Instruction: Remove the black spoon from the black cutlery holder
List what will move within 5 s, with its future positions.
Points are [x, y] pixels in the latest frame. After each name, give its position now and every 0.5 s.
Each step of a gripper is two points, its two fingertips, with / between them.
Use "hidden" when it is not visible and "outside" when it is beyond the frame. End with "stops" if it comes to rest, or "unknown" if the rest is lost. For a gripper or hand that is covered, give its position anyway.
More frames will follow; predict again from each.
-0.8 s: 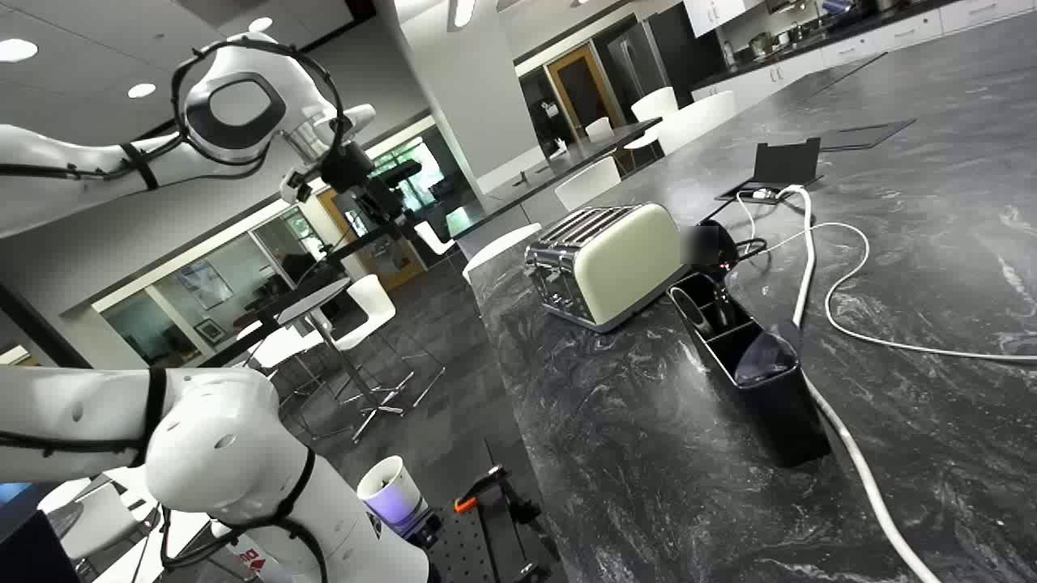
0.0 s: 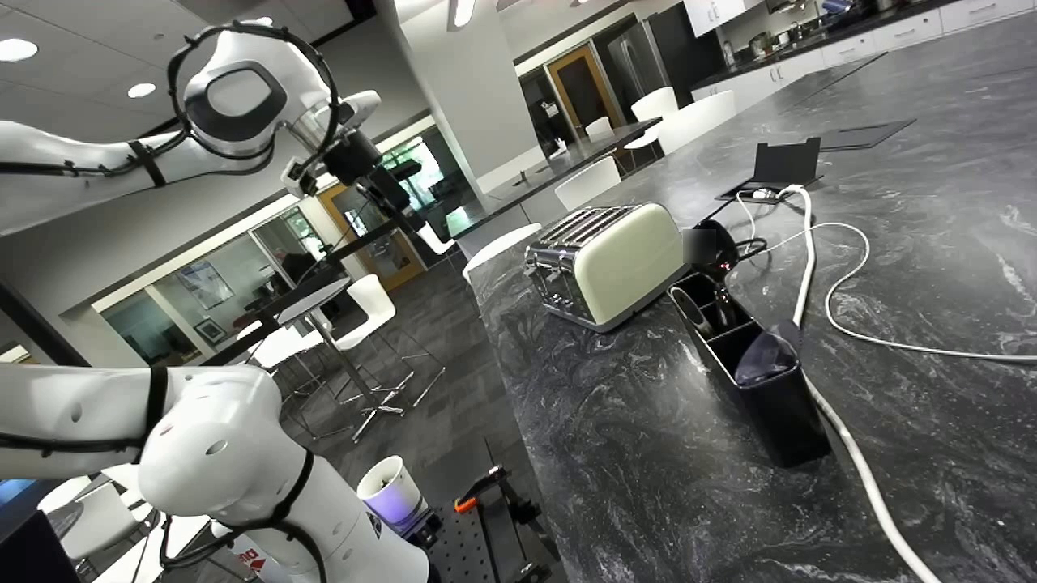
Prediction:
gripper: [422, 227]/[412, 230] [469, 205]/[460, 210] [537, 209]/[520, 213] [557, 227]/[535, 229] [597, 218]/[555, 232] [669, 224]/[595, 242] [676, 231]/[601, 249] [713, 255]/[645, 270] [739, 263]/[685, 277] [753, 269]/[701, 281] [756, 275]/[707, 287]

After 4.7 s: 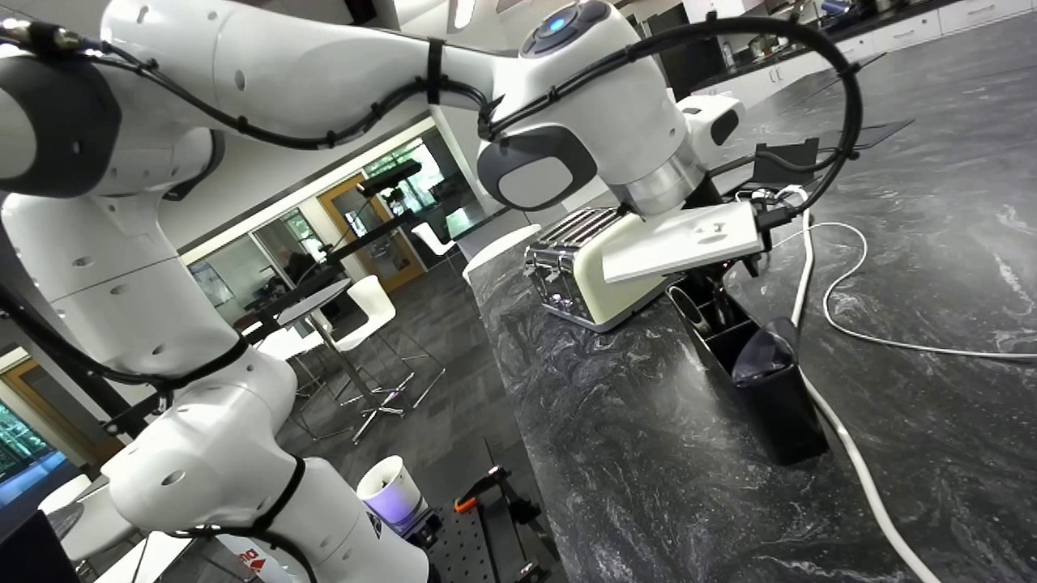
black spoon: [728, 303] [726, 305] [725, 307] [708, 289] [668, 248] [608, 246] [561, 292] [557, 341] [583, 389] [616, 416] [635, 424]
gripper: [754, 271]/[704, 283] [755, 278]/[707, 289] [735, 287]/[722, 290] [730, 265]/[718, 269] [694, 208]/[683, 213] [610, 211]/[600, 216] [571, 264]/[561, 268] [569, 322]/[560, 324] [594, 369]/[583, 371] [629, 395]/[618, 397] [651, 399]/[627, 404]

